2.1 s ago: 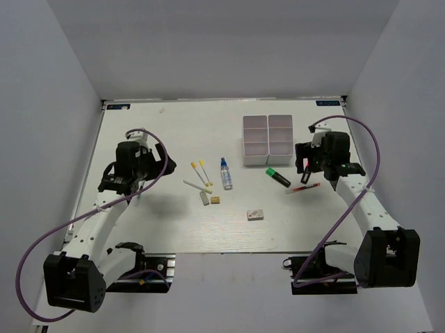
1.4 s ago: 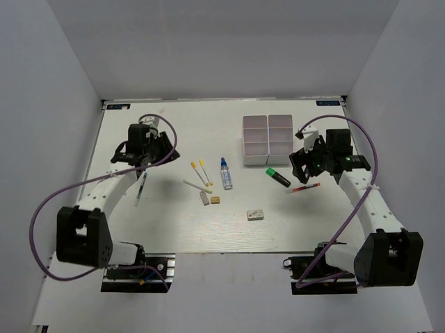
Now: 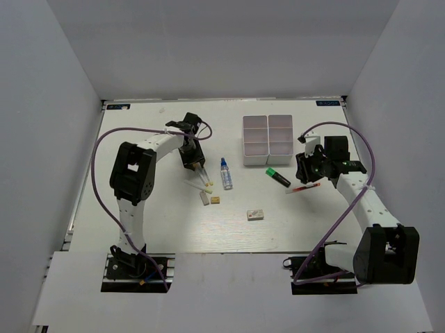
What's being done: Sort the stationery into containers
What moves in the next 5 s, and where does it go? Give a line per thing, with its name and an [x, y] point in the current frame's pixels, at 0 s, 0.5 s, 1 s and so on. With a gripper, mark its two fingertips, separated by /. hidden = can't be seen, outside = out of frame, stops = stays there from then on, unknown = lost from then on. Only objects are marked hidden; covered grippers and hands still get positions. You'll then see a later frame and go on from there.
white marker with golden-yellow cap: [200, 174] [198, 175] [199, 163] [237, 114] [255, 103] [255, 109] [259, 123] [260, 127] stops
robot's left gripper: [194, 169]/[201, 167] [195, 169]/[197, 169] [198, 155]/[200, 155] [237, 104]/[239, 103] [255, 95]/[257, 96] [256, 98]/[258, 99] [251, 107]/[261, 112] [235, 96]/[255, 102] [164, 179]/[185, 172] [160, 206]/[182, 198] [164, 207]/[184, 195]
robot's right gripper: [297, 176]/[304, 173] [297, 176]/[303, 173] [296, 176]/[303, 173] [295, 176]/[295, 176] [294, 176]/[294, 176] [293, 176]/[293, 176] [293, 176]/[293, 175] [276, 174]/[282, 167] [217, 159]/[223, 151] [201, 172]/[211, 164] [197, 172]/[206, 166]

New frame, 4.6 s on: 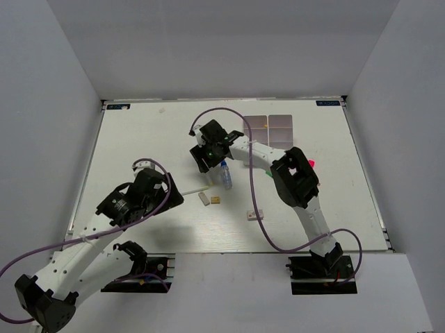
white marker with bright yellow cap: [207, 173] [208, 173] [212, 169] [233, 127] [247, 117] [250, 113] [251, 125] [260, 125] stops
white marker with pale yellow tip: [193, 191] [193, 191] [193, 191] [193, 191] [193, 191] [193, 191] [193, 191] [193, 191] [194, 193] [192, 191] [208, 163]
grey eraser: [204, 199] [204, 199] [204, 199] [204, 199] [204, 199] [204, 199] [204, 199] [204, 199] [204, 200] [204, 208] [204, 213]
robot's left gripper: [161, 207]/[182, 198] [167, 208]/[185, 194] [176, 217]/[191, 199] [184, 211]/[198, 194] [187, 208]/[201, 192] [187, 209]/[200, 192] [187, 208]/[200, 191] [185, 205]/[194, 189] [186, 200]/[191, 190] [186, 195]/[188, 193] [199, 153]/[200, 152]
robot's right gripper: [200, 171]/[211, 164] [199, 171]/[206, 165] [206, 169]/[206, 169] [230, 121]/[230, 120] [244, 112]/[244, 111] [246, 105]/[246, 104] [246, 113]/[248, 106] [263, 117]/[266, 108] [269, 164]/[272, 155] [270, 175]/[277, 159] [277, 170]/[280, 165]

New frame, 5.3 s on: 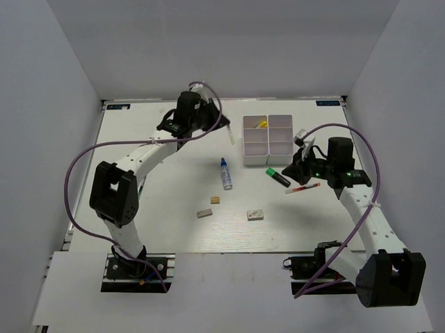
white marker with pale yellow tip: [229, 130] [252, 106] [257, 124] stops
black highlighter with green cap: [278, 178] [278, 178] [278, 178] [278, 178] [278, 178] [278, 178] [278, 178] [278, 179] [276, 180] [271, 164] [274, 123]
robot's left gripper: [227, 122]/[228, 121] [253, 100]/[254, 101] [255, 104]/[262, 109] [245, 106]/[258, 113] [180, 144]/[203, 142] [154, 190]/[176, 181] [155, 194]/[176, 184] [162, 191]/[183, 182] [169, 188]/[190, 180] [175, 186]/[195, 180] [177, 189]/[197, 183]
robot's right gripper: [282, 171]/[282, 171] [287, 174]/[287, 174] [284, 181]/[294, 173] [284, 183]/[293, 175] [284, 186]/[292, 179] [279, 188]/[288, 179] [275, 179]/[283, 169] [273, 182]/[280, 173] [274, 182]/[277, 178] [268, 169]/[271, 164] [273, 123]/[276, 118]

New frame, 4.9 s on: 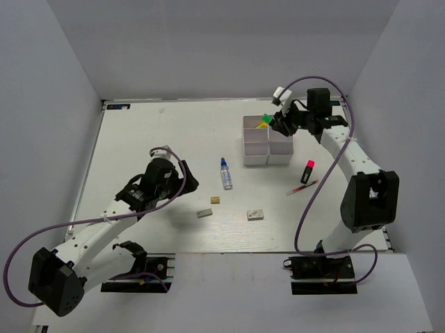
black highlighter with green cap: [275, 124] [273, 115] [275, 118] [276, 120] [282, 124] stops
black highlighter with pink cap: [307, 172] [307, 172] [307, 172] [307, 172] [307, 172] [307, 172] [307, 172] [307, 172] [307, 172] [300, 128] [283, 109]
robot's left gripper: [177, 188]/[197, 182] [177, 189]/[197, 183] [178, 189]/[197, 183] [178, 190]/[198, 185] [181, 189]/[201, 184] [186, 191]/[206, 187] stops
robot's right gripper: [272, 127]/[275, 122] [272, 118]/[275, 113] [274, 121]/[276, 116] [274, 122]/[276, 117] [276, 122]/[280, 111] [300, 124]/[309, 120] [306, 161]/[322, 163] [302, 169]/[317, 171] [305, 171]/[311, 172] [303, 138]/[309, 138] [278, 108]/[282, 104]

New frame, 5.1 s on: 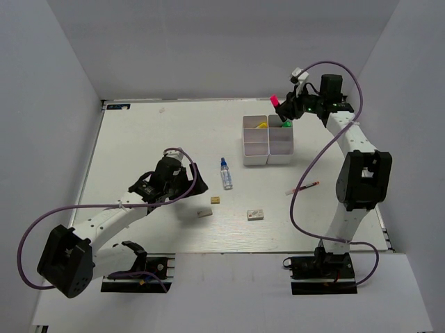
black highlighter with pink cap: [279, 108] [275, 107] [273, 120] [278, 125] stops
clear spray bottle with blue cap: [226, 174] [226, 174] [226, 174] [226, 174] [226, 174] [226, 175] [228, 166] [234, 146] [247, 133] [255, 123] [257, 132]
robot's left gripper: [187, 191]/[207, 187] [187, 192]/[206, 187] [186, 193]/[206, 188] [191, 188]/[208, 183] [212, 169]/[225, 165] [217, 172]/[231, 168] [222, 174]/[229, 173] [230, 148]/[237, 148] [247, 131]/[253, 134] [255, 115]/[262, 118] [252, 119]/[262, 124]
robot's right gripper: [277, 110]/[280, 106] [273, 109]/[275, 104] [273, 112]/[276, 105] [276, 114]/[276, 113] [289, 136]/[304, 125] [291, 155]/[306, 147] [290, 156]/[305, 148] [298, 159]/[298, 159] [297, 163]/[297, 163] [295, 166]/[295, 166] [294, 167]/[295, 166]

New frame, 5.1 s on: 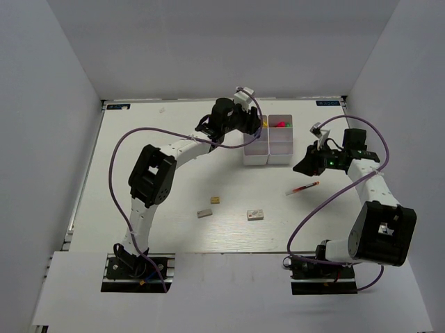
red pen with clear cap: [302, 188] [302, 188] [302, 188] [302, 188] [302, 188] [303, 189] [297, 177] [275, 132] [270, 127] [274, 126] [276, 138]
robot's left gripper: [252, 117]/[262, 123] [238, 112]/[255, 118] [178, 170]/[199, 164] [165, 189]/[185, 179] [162, 195]/[182, 185] [161, 197]/[182, 187] [157, 191]/[179, 183] [156, 190]/[178, 183] [156, 191]/[178, 184] [156, 190]/[178, 183] [151, 184]/[172, 179]
robot's right gripper: [293, 168]/[296, 166] [295, 177]/[299, 168] [300, 186]/[303, 169] [298, 192]/[296, 175] [293, 193]/[290, 180] [295, 191]/[294, 189] [284, 170]/[284, 168] [267, 124]/[267, 122] [265, 119]/[266, 117] [269, 122]/[269, 120] [280, 126]/[286, 113]

